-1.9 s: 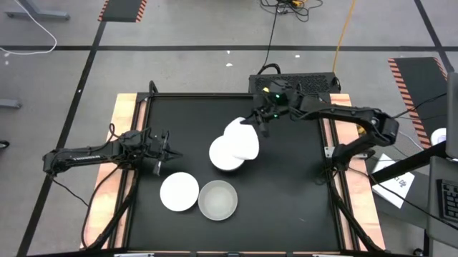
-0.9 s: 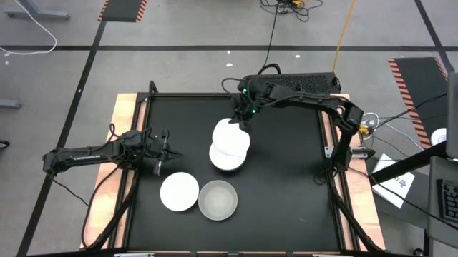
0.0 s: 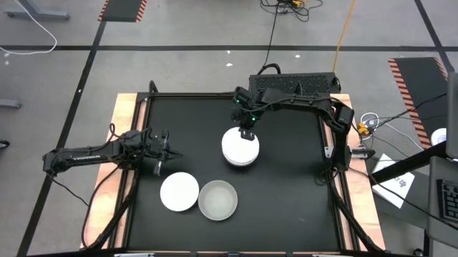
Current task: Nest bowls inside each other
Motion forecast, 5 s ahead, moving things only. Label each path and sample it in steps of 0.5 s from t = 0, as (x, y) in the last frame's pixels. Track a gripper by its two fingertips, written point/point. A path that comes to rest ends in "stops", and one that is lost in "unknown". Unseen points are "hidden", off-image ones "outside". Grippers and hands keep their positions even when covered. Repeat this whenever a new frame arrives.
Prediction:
white bowl: (240, 146) (244, 150) (244, 151) (245, 151) (244, 152) stops
right gripper: (238, 130)/(240, 131) (243, 133)/(245, 134) (243, 134)/(245, 135) (244, 135)/(246, 136) (244, 136)/(246, 137) (243, 136)/(245, 137) (243, 136)/(245, 137) (243, 138)/(246, 139) (242, 138)/(248, 141) (241, 133)/(250, 142) (246, 135)/(254, 142)

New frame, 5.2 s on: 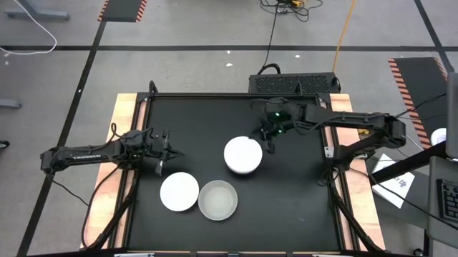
left gripper: (185, 155)/(185, 153) (185, 155)/(185, 153) (185, 155)/(185, 153) (185, 155)/(185, 153) (185, 155)/(185, 153) (185, 155)/(185, 153) (184, 155)/(184, 154) (179, 158)/(179, 156) (183, 158)/(183, 156) (187, 167)/(188, 165) (181, 178)/(185, 175)
right gripper: (249, 138)/(257, 143) (255, 142)/(259, 146) (260, 146)/(262, 148) (267, 148)/(267, 150) (273, 150)/(273, 151) (279, 149)/(279, 150) stops

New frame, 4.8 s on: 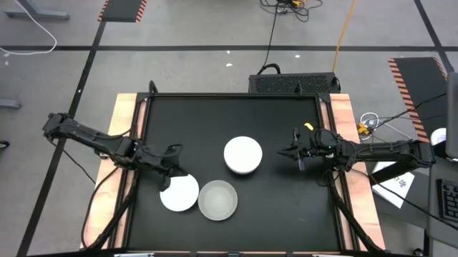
white bowl: (180, 191) (180, 191) (180, 191) (180, 191) (180, 191) (180, 191) (179, 192) (177, 195) (178, 192) (181, 180) (183, 173)
left gripper: (186, 176)/(188, 174) (174, 181)/(180, 176) (170, 185)/(179, 177) (166, 190)/(178, 182) (165, 191)/(177, 181) (166, 190)/(177, 181) (171, 184)/(176, 179) (172, 180)/(174, 178) (173, 176)/(175, 174) (179, 161)/(180, 158) (179, 153)/(179, 151)

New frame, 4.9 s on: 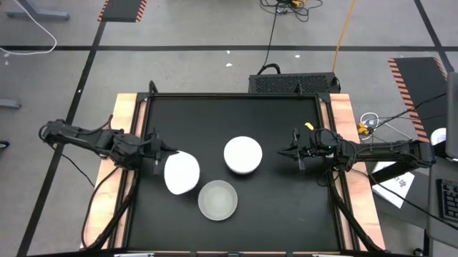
white bowl: (243, 155) (243, 155) (243, 155) (243, 155) (243, 155) (243, 155) (238, 155) (232, 157) (226, 161) stops
white bowl: (243, 156) (243, 156) (243, 156) (243, 156) (243, 156) (243, 156) (238, 157) (232, 158) (226, 162) stops
white bowl: (182, 173) (188, 176) (193, 165) (207, 149) (229, 134) (244, 140) (239, 147) (231, 153) (226, 159) stops
left gripper: (177, 152)/(178, 150) (183, 157)/(184, 156) (187, 146)/(187, 144) (203, 130)/(203, 128) (230, 116)/(230, 115) (246, 123)/(248, 122) (242, 131)/(244, 130) (235, 137)/(237, 136) (232, 142)/(234, 141) (229, 145)/(233, 143) (225, 145)/(234, 144)

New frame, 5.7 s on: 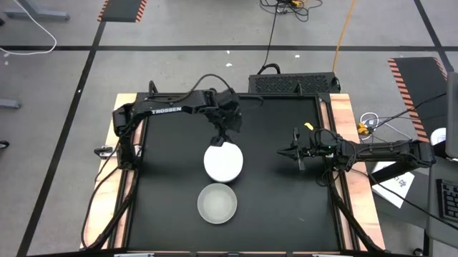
left gripper: (221, 146)/(235, 144) (221, 134)/(229, 119) (208, 125)/(213, 112) (193, 128)/(194, 117) (176, 134)/(176, 123) (175, 138)/(174, 127) (176, 141)/(175, 130) (178, 144)/(178, 133) (180, 146)/(179, 135) stops
right gripper: (277, 151)/(277, 153) (277, 151)/(277, 153) (277, 151)/(277, 153) (277, 151)/(277, 153) (277, 151)/(277, 153) (277, 151)/(277, 153) (277, 151)/(277, 153) (277, 151)/(277, 153) (277, 150)/(277, 152) (275, 152)/(276, 155) (266, 163)/(271, 168)

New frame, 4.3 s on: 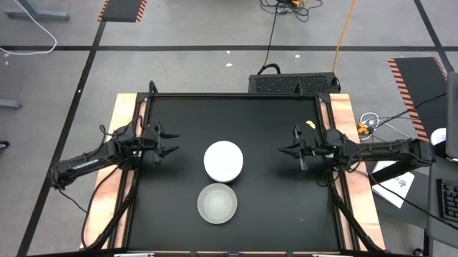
right gripper: (278, 148)/(278, 150) (272, 158)/(274, 163) (258, 169)/(266, 175) (247, 178)/(259, 186) (240, 188)/(252, 195) (231, 194)/(245, 200) (231, 193)/(246, 200) (229, 198)/(243, 207) (227, 202)/(240, 212) (226, 206)/(238, 216) (224, 210)/(236, 220)

